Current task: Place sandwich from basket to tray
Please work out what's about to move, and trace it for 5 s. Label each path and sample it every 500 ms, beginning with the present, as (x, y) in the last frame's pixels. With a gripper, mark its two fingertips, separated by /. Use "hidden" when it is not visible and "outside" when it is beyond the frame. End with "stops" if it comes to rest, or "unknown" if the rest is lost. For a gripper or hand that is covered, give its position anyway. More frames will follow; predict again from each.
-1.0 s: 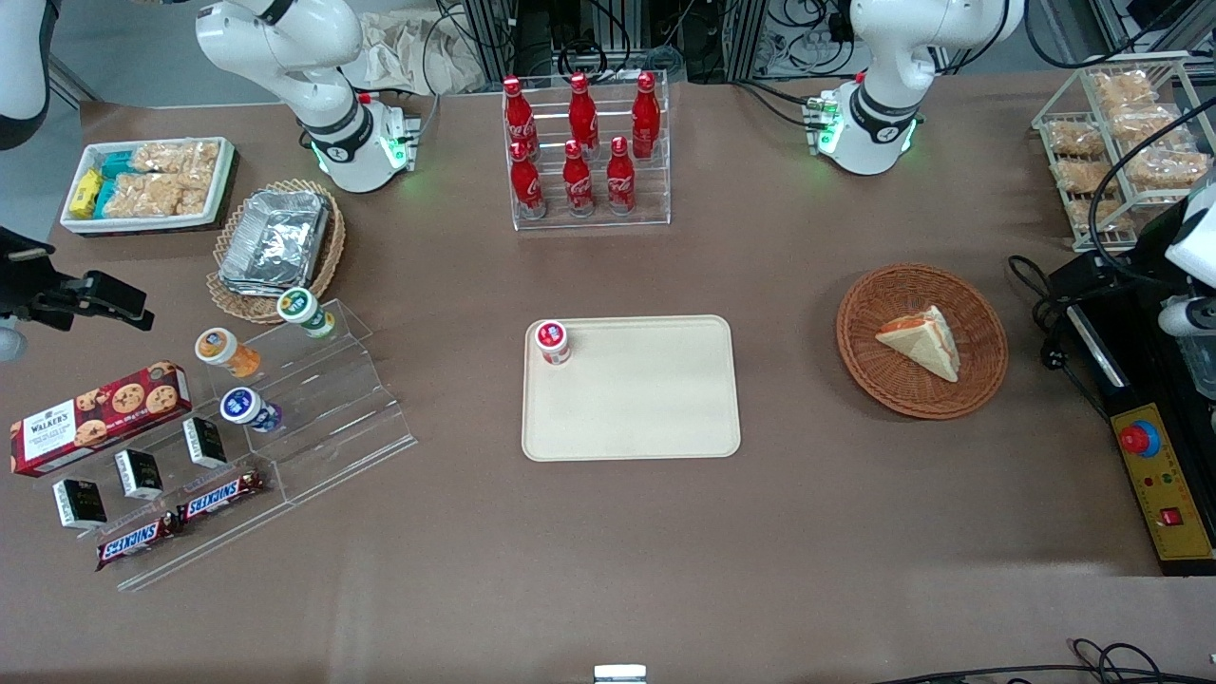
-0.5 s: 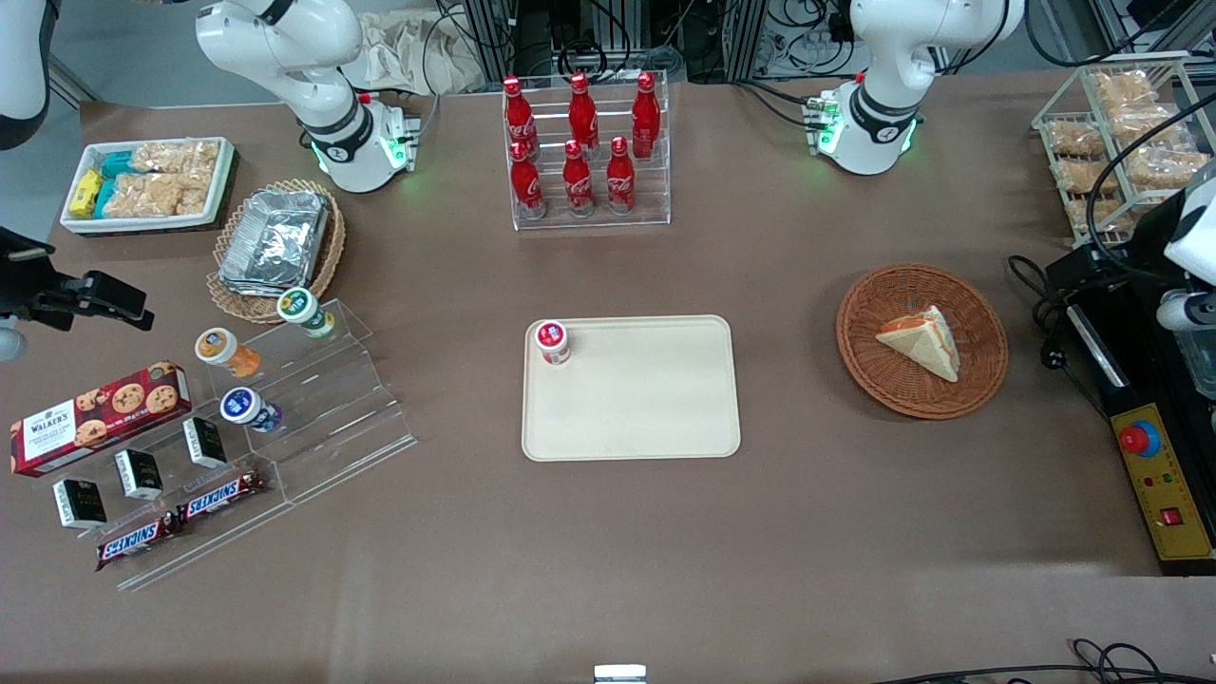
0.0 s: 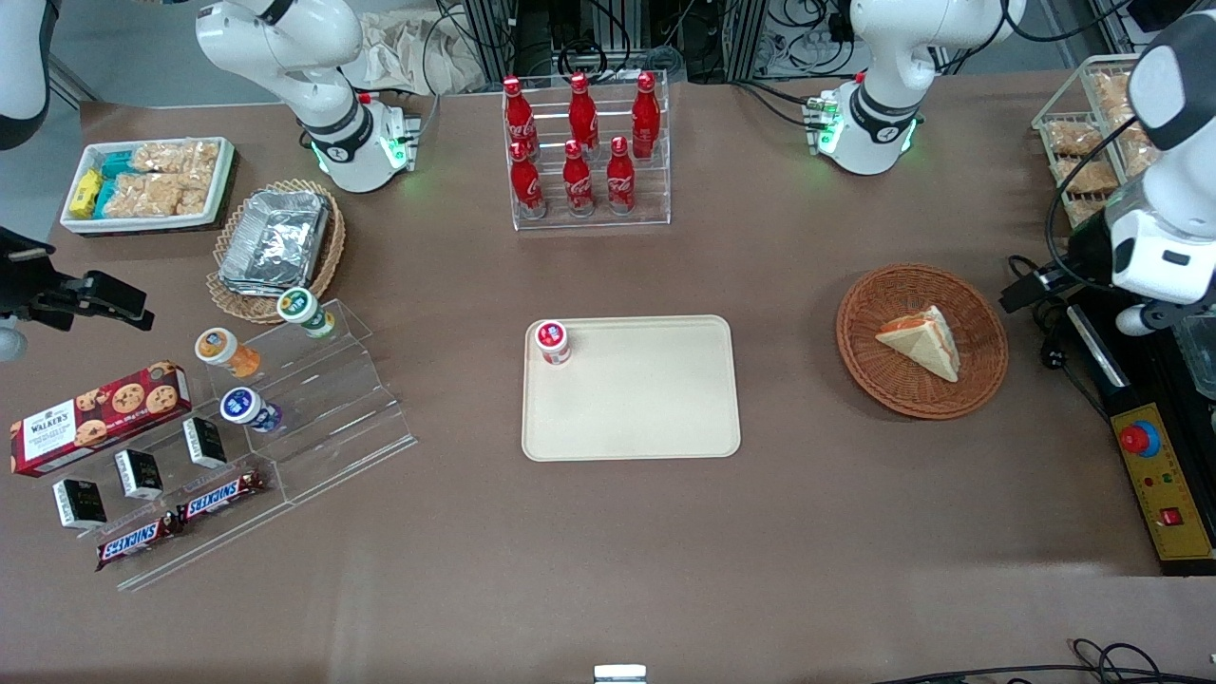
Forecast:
triangular sandwich: (923, 342) (923, 342) (923, 342) (924, 341) (925, 335) (930, 338) (961, 325) (967, 300) (911, 300) (781, 339) (722, 373)
gripper: (1006, 308)/(1061, 280) (965, 312)/(1004, 274) (940, 324)/(971, 287) (929, 330)/(955, 294) (923, 334)/(943, 308) (925, 336)/(937, 322) (956, 317)/(968, 308) (972, 278)/(990, 273) (896, 265)/(916, 264) (778, 305)/(796, 306) (722, 344)/(738, 346)

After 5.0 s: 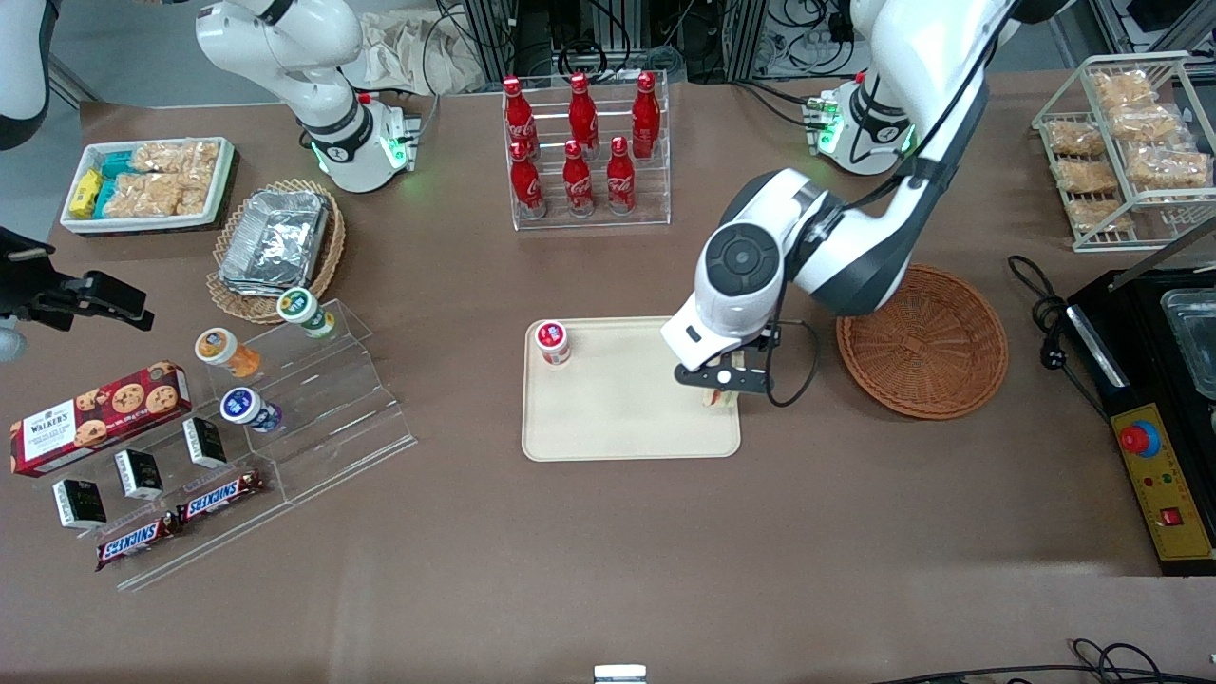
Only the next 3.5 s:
gripper: (719, 347)/(734, 348) (701, 363)/(715, 364) (695, 371)/(709, 372) (700, 380)/(712, 381) (684, 384)/(730, 389) (698, 390)/(758, 389) (822, 328)/(896, 317) (974, 260)/(1057, 262)

